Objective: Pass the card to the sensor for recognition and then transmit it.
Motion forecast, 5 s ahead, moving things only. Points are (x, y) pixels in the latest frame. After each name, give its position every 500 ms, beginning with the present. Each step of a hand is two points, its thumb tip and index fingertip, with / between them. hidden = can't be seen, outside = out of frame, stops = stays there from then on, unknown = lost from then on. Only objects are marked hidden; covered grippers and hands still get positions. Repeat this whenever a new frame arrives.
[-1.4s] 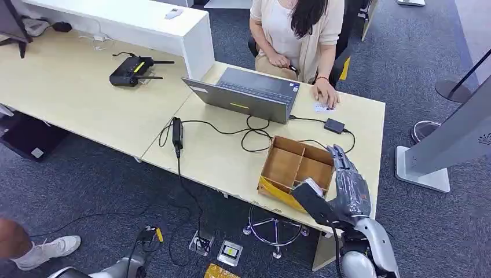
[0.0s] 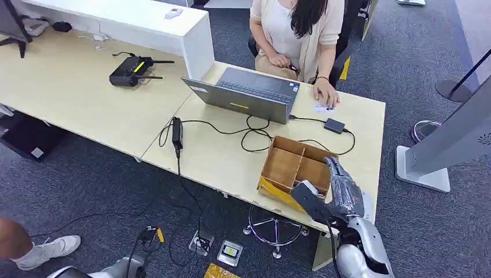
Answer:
white card: hidden hidden (309, 192) (309, 192) (310, 192) (311, 193) (314, 193) (316, 193) (317, 193) (318, 189) (330, 152)
robot hand: (322, 192)/(325, 159) (316, 193)/(319, 160) (310, 192)/(312, 159) (307, 193)/(309, 161) (308, 195)/(312, 163) (311, 196)/(315, 166) (311, 196)/(312, 174) (311, 195)/(309, 182) (311, 195)/(308, 187) (314, 192)/(311, 184) (336, 157)/(332, 144)

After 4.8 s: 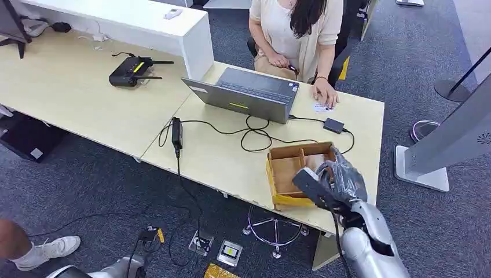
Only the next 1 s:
white card: (319, 177) (346, 114) (346, 103)
robot hand: (320, 181)/(317, 172) (360, 120)/(356, 103) (359, 108)/(356, 94)
human hand on the right: (316, 99)/(324, 104) (316, 98)/(324, 104) (330, 84)/(338, 94)

